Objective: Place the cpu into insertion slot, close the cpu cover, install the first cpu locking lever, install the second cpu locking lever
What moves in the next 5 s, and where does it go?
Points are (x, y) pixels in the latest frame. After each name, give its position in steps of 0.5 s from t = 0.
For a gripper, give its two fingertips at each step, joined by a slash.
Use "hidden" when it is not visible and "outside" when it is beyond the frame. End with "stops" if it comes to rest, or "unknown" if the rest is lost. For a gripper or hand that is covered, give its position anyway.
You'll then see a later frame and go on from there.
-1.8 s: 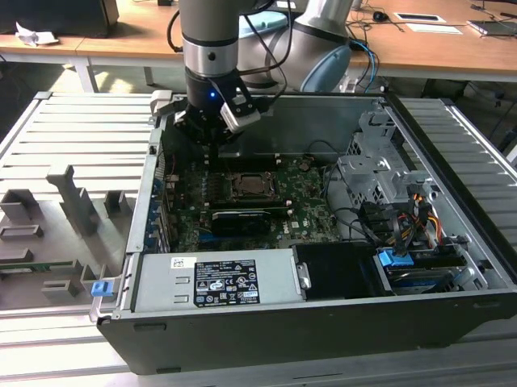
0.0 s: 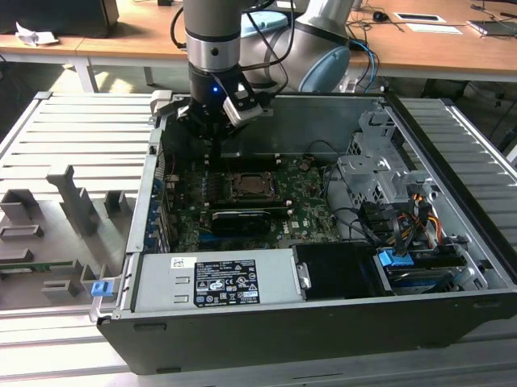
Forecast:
metal CPU locking lever: (225, 164) (227, 164) (230, 163) (235, 163) (244, 165) stops
gripper: (215, 156)/(215, 156) (218, 156)/(217, 156) (221, 156)/(221, 156) (227, 156)/(227, 156) (230, 157)/(230, 157) (233, 156)/(232, 156) (234, 158)/(233, 158) (237, 160)/(237, 160) stops

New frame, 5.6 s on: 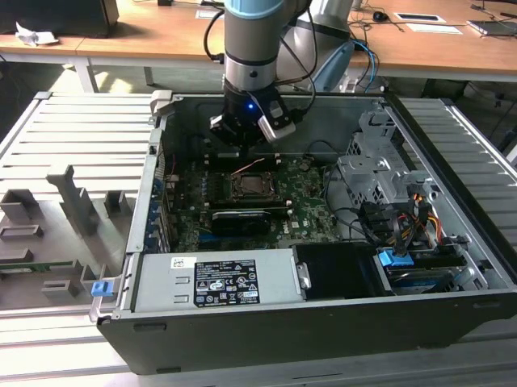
gripper: (242, 160)/(242, 160) (243, 161)/(243, 161) (245, 161)/(244, 161) (246, 162)/(245, 162) (246, 162)/(246, 162) (248, 163)/(247, 163) (248, 164)/(248, 164) (251, 164)/(250, 164) (252, 164)/(252, 164) stops

